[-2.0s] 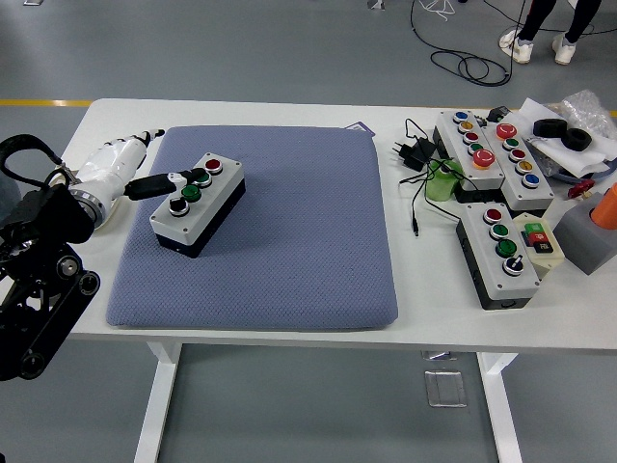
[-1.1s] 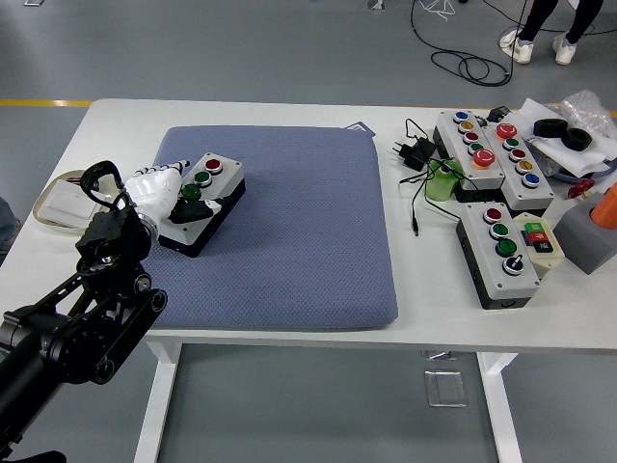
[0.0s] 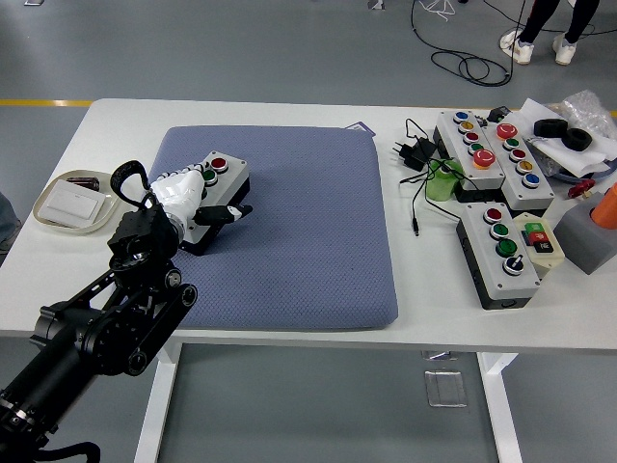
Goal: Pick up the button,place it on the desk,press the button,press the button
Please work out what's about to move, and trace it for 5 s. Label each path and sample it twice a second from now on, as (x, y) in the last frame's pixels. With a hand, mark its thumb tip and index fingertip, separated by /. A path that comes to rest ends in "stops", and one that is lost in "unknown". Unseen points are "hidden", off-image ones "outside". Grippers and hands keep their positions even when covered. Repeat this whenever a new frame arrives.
grey four-button control box: (204, 203) (202, 204) (198, 205) (194, 202) (198, 203) (198, 204) (203, 206) (208, 207) (207, 207) (213, 202) (233, 191)
white and black robot hand: (251, 208)/(207, 165) (245, 209)/(201, 167) (231, 211)/(184, 172) (218, 212)/(174, 169) (229, 211)/(184, 167) (227, 215)/(181, 173) (231, 216)/(188, 177) (235, 214)/(194, 178) (233, 214)/(193, 178) (237, 208)/(199, 172) (251, 204)/(223, 159)

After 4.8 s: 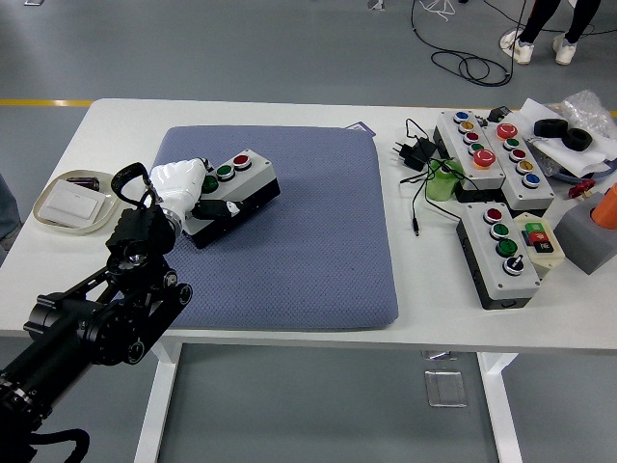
grey four-button control box: (223, 198) (248, 180) (273, 208) (270, 226) (263, 232) (258, 232) (256, 232) stops
white and black robot hand: (245, 205)/(211, 167) (260, 201)/(241, 148) (275, 234)/(281, 175) (272, 247)/(280, 190) (266, 253)/(273, 198) (261, 253)/(267, 199) (260, 254)/(266, 200) (259, 255)/(265, 202) (258, 257)/(269, 203) (255, 255)/(270, 202) (259, 238)/(273, 180)

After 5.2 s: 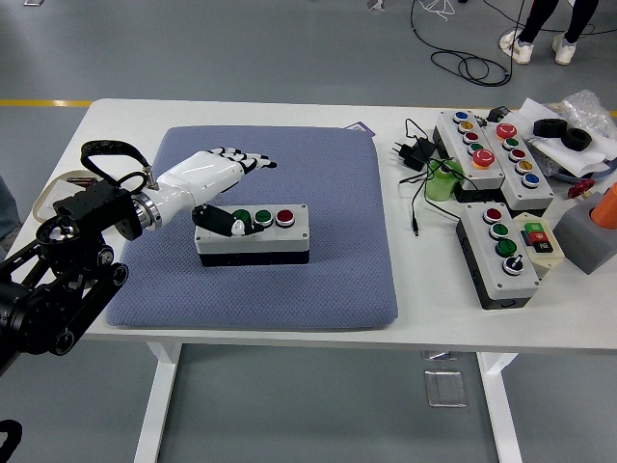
white and black robot hand: (262, 228)/(276, 165) (259, 159)/(280, 99) (263, 158)/(287, 115) (282, 184)/(287, 125) (281, 177)/(284, 127) (265, 161)/(284, 129) (258, 197)/(284, 173) (252, 226)/(279, 206) (246, 233)/(270, 213) (243, 235)/(266, 214) (241, 239)/(265, 217)

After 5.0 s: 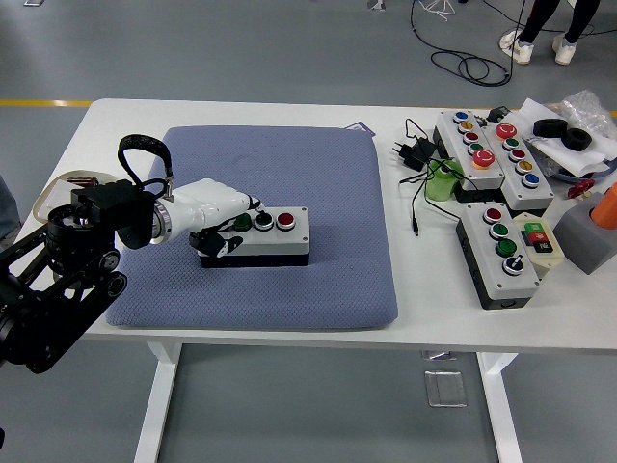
white and black robot hand: (241, 239)/(265, 217) (231, 219)/(272, 190) (261, 225)/(287, 204) (263, 234)/(287, 214) (265, 240)/(289, 218) (256, 217)/(278, 196) (211, 146)/(218, 115) (148, 83)/(123, 52) (91, 47)/(88, 50) (54, 56)/(75, 68) (43, 59)/(68, 68)

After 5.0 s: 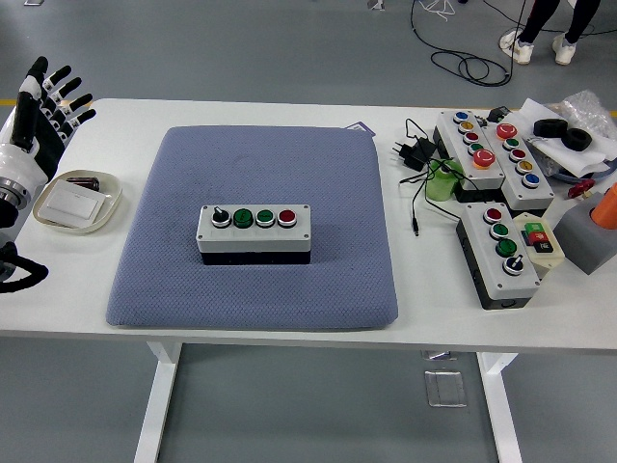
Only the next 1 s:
white and black robot hand: (43, 59)/(68, 68) (54, 65)/(79, 73) (57, 74)/(81, 83)

